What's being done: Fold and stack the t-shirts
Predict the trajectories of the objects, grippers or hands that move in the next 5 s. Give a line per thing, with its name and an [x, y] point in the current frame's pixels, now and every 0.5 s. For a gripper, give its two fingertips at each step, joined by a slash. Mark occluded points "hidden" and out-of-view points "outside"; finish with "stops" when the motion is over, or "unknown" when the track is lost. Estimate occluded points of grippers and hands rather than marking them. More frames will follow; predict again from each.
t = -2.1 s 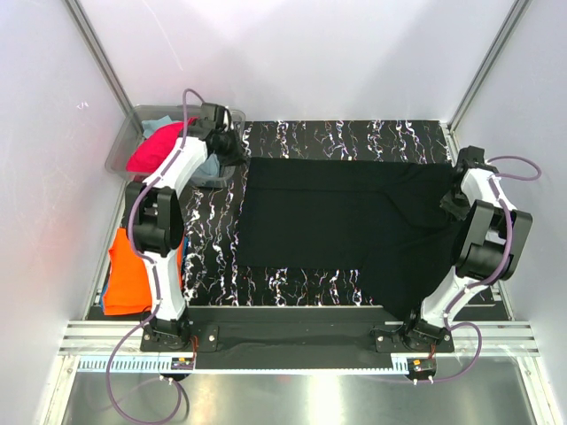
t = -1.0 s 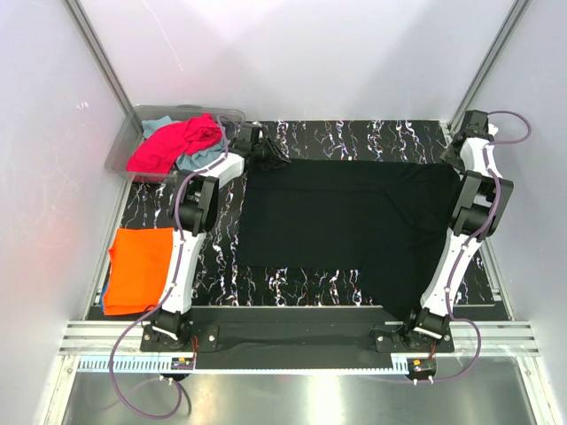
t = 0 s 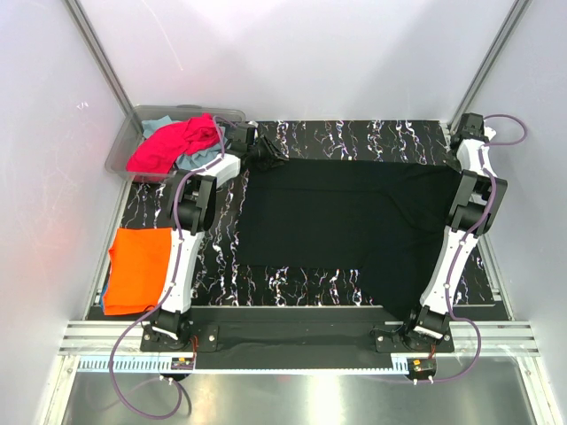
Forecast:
left gripper: [282, 166]/[289, 160] [277, 165]/[284, 159] [273, 164]/[280, 158] [280, 179]/[289, 173] [284, 199]/[294, 194] [278, 212]/[288, 207] [277, 212]/[286, 207] [276, 212]/[285, 208] stops
right gripper: [446, 162]/[450, 166] [442, 150]/[449, 158] [438, 138]/[448, 151] [416, 169]/[432, 182] [401, 200]/[419, 212] [405, 207]/[420, 214] [409, 201]/[420, 207] [407, 200]/[420, 206] [409, 205]/[418, 209] [405, 205]/[420, 211] [405, 207]/[420, 212]

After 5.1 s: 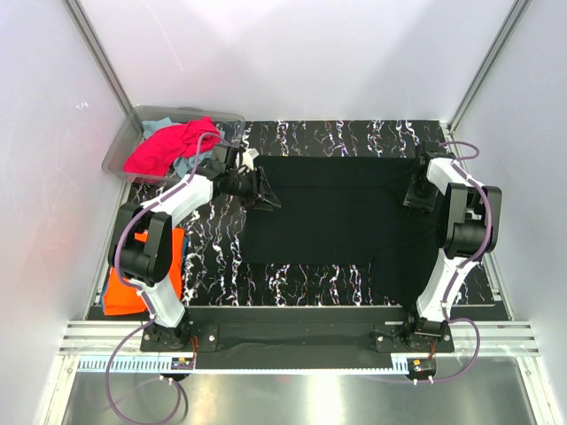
left gripper: [272, 211]/[282, 206] [272, 211]/[282, 206] [269, 220]/[278, 215] [268, 222]/[277, 218] stops
right gripper: [405, 207]/[420, 212] [413, 194]/[422, 199] [420, 172]/[428, 176] [423, 175]/[432, 180] [425, 184]/[432, 192] [422, 181]/[429, 190] [422, 184]/[428, 191] [422, 184]/[428, 191] [420, 186]/[426, 192] [418, 197]/[424, 202] [406, 215]/[416, 220]

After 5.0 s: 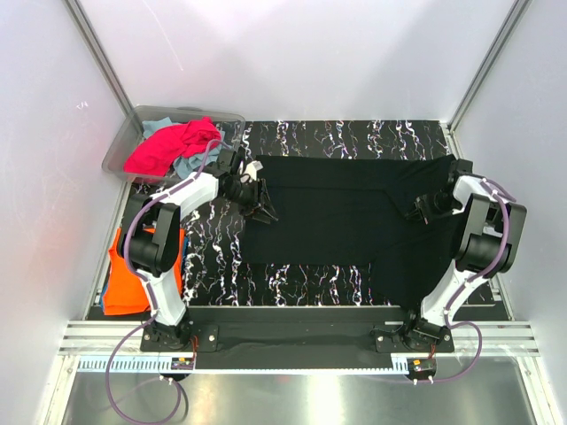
right gripper: [406, 215]/[416, 220] [407, 196]/[412, 209] [438, 199]/[443, 210] [452, 203]/[455, 213] [450, 205]/[453, 214] [452, 205]/[454, 213] [454, 205]/[456, 213] [455, 208]/[458, 218] [455, 213]/[458, 225] stops

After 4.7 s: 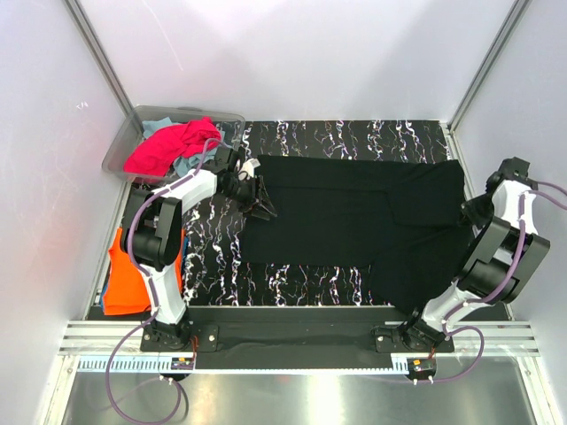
left gripper: [268, 220]/[276, 216] [268, 219]/[276, 215] [272, 205]/[281, 200] [281, 175]/[290, 171] [282, 173]/[290, 167] [281, 168]/[289, 161] [277, 165]/[285, 157] [281, 167]/[290, 160] [272, 206]/[283, 200] [242, 257]/[251, 250] [242, 260]/[248, 253]
right gripper: [460, 211]/[462, 223] [457, 210]/[461, 224] [454, 190]/[461, 205] [448, 154]/[460, 168] [445, 163]/[453, 170] [441, 160]/[447, 164] [430, 154]/[437, 158] [424, 147]/[437, 154] [408, 173]/[433, 184] [383, 225]/[414, 240] [389, 234]/[419, 252]

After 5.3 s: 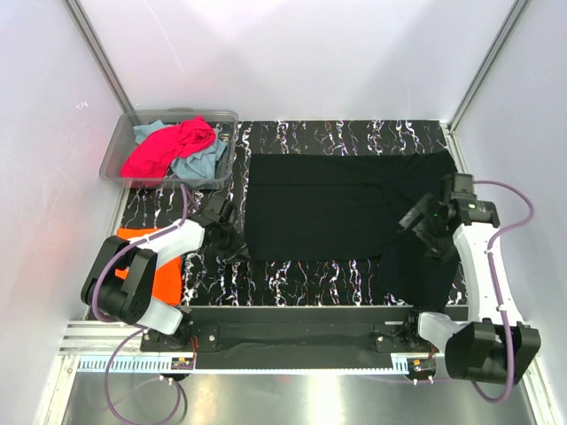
left gripper: [245, 261]/[251, 258] [229, 242]/[232, 238] [232, 242]/[236, 238] [235, 244]/[239, 241] [234, 248]/[238, 244] [230, 259]/[233, 256] [233, 264]/[237, 261] [229, 264]/[238, 259] stops
right gripper: [399, 228]/[427, 256] [414, 233]/[436, 263] [424, 249]/[437, 278] [431, 257]/[438, 279] [435, 254]/[442, 270] [436, 249]/[444, 266] [416, 199]/[430, 217] [377, 213]/[392, 219] [377, 213]/[391, 216] [379, 212]/[389, 215] [380, 216]/[387, 219]

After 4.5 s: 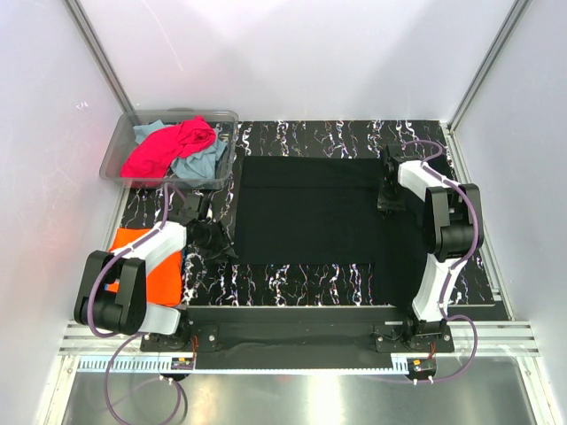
black t-shirt: [355, 221] [355, 221] [355, 221] [355, 221] [355, 221] [355, 221] [355, 221] [355, 221] [355, 218] [352, 208] [350, 195]
left gripper: [229, 262]/[238, 257] [229, 262]/[238, 257] [229, 261]/[240, 255] [229, 259]/[243, 252] [230, 266]/[244, 257] [235, 263]/[239, 260] [230, 259]/[234, 256] [228, 257]/[232, 254] [227, 252]/[230, 249] [229, 231]/[233, 227] [234, 198]/[238, 195]
right gripper: [379, 212]/[389, 215] [380, 216]/[386, 219] [371, 220]/[384, 223] [430, 226]/[446, 247] [429, 247]/[445, 275] [434, 254]/[446, 280] [436, 255]/[446, 278] [440, 254]/[447, 274] [444, 242]/[451, 258] [448, 211]/[454, 221] [444, 182]/[449, 190]

